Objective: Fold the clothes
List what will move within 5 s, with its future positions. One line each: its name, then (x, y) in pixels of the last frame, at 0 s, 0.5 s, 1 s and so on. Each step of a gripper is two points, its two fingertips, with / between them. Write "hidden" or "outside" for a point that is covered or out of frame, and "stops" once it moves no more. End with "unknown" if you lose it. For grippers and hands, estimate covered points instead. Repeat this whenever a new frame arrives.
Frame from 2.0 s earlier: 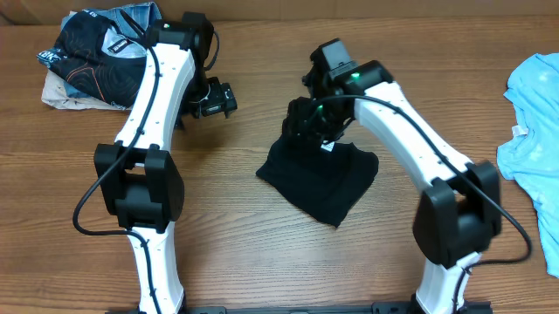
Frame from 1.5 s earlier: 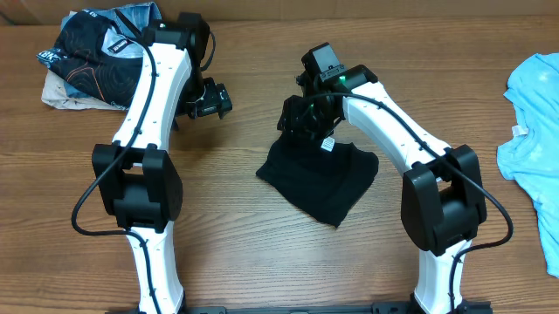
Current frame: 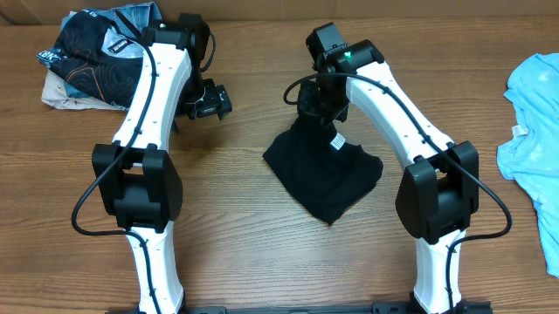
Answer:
folded black shirt: (323, 166) (324, 166) (323, 165) (323, 165) (323, 164) (323, 164) (332, 163) (343, 162) (348, 161) stops
robot's right gripper: (309, 119)/(310, 119) (327, 124)/(332, 125) (349, 139)/(349, 139) (331, 143)/(341, 144) (313, 164)/(330, 159) (313, 167)/(318, 165) (329, 166)/(329, 166) (359, 168)/(368, 167) (369, 152)/(390, 153) (376, 183)/(388, 185) (394, 181)/(404, 184)

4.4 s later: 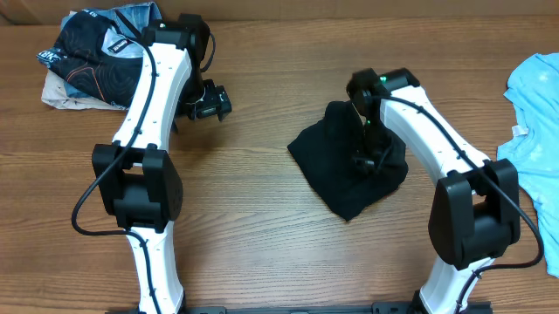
folded black shirt: (348, 161) (348, 161) (349, 161) (349, 161) (349, 161) (349, 161) (349, 161) (340, 163) (330, 164) stops
robot's left gripper: (178, 131)/(219, 118) (178, 131)/(219, 118) (178, 131)/(219, 118) (193, 134)/(234, 123) (233, 133)/(277, 129) (261, 152)/(306, 149) (245, 145)/(289, 140) (241, 145)/(285, 140) (226, 146)/(270, 141) (232, 141)/(274, 140) (256, 131)/(295, 136)
robot's right gripper: (369, 176)/(383, 177) (394, 183)/(404, 186) (412, 171)/(427, 176) (424, 165)/(447, 178) (416, 125)/(436, 136) (420, 128)/(420, 128) (388, 147)/(388, 148) (347, 153)/(348, 153) (358, 139)/(358, 139) (387, 155)/(414, 168) (381, 171)/(409, 187)

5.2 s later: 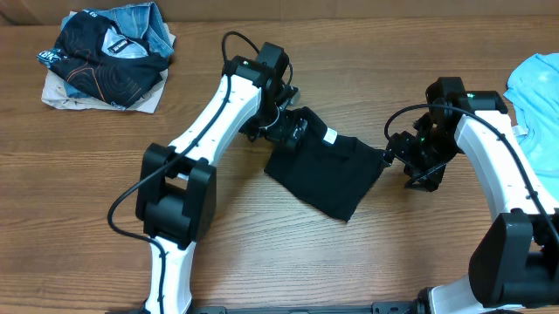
folded black shirt: (326, 165) (326, 165) (326, 165) (328, 157) (295, 131) (238, 94) (199, 64) (152, 36) (133, 35) (121, 36) (119, 39)
robot's left gripper: (263, 135)/(299, 145) (281, 141)/(307, 159) (289, 153)/(307, 166) (300, 154)/(301, 155) (283, 132)/(284, 132) (208, 93)/(209, 93) (173, 64)/(175, 65) (140, 36)/(142, 37) (112, 31)/(115, 32) (77, 31)/(88, 32) (46, 51)/(88, 45)
robot's right gripper: (377, 170)/(404, 186) (376, 169)/(402, 185) (376, 169)/(402, 185) (376, 169)/(402, 184) (376, 170)/(402, 185) (376, 171)/(402, 186) (377, 178)/(404, 193) (377, 181)/(405, 196) (378, 183)/(405, 200) stops

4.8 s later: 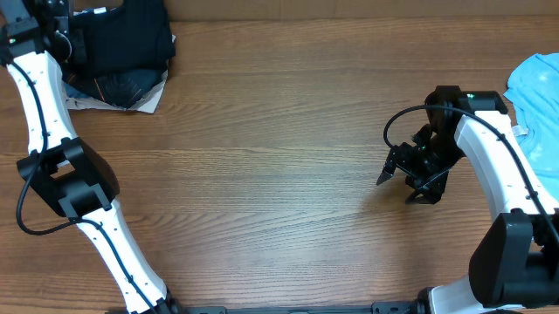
robot's left gripper: (67, 47)/(83, 46) (43, 52)/(84, 41) outside (87, 46)/(93, 42) (66, 27)/(100, 8) outside (62, 96)/(119, 82) (90, 197)/(156, 192) (133, 270)/(202, 284) stops
robot's right gripper: (378, 185)/(406, 202) (378, 185)/(406, 202) (377, 183)/(400, 196) (378, 184)/(400, 196) (377, 183)/(401, 196) (384, 167)/(409, 180) (409, 203)/(438, 212) (418, 223)/(448, 229) (429, 213)/(469, 223) (426, 205)/(470, 220) (425, 209)/(469, 225)

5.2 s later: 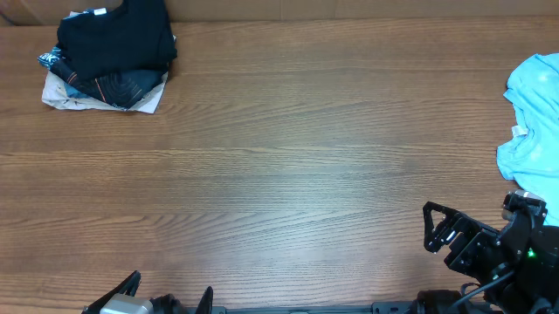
robot's left gripper: (137, 271)/(204, 283) (137, 271)/(204, 283) (137, 271)/(204, 283) (137, 270)/(204, 283) (137, 270)/(204, 283) (137, 270)/(204, 283) (137, 270)/(204, 283) (137, 270)/(204, 283) (129, 268)/(194, 275) (134, 209)/(184, 209) (149, 182)/(192, 180)
robot's right gripper: (425, 209)/(469, 225) (425, 209)/(469, 226) (437, 183)/(483, 196) (407, 172)/(447, 175) (397, 176)/(439, 170) (400, 178)/(444, 175) stops

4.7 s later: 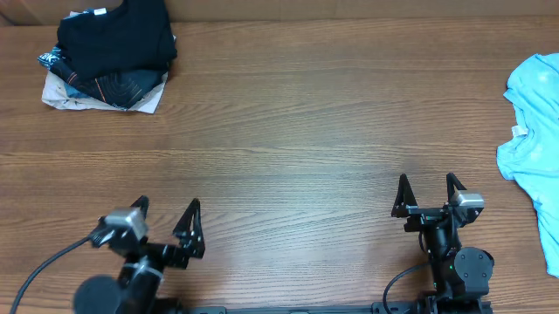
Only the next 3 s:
robot's left gripper: (147, 196)/(193, 195) (150, 180)/(194, 179) (148, 187)/(192, 182) stops

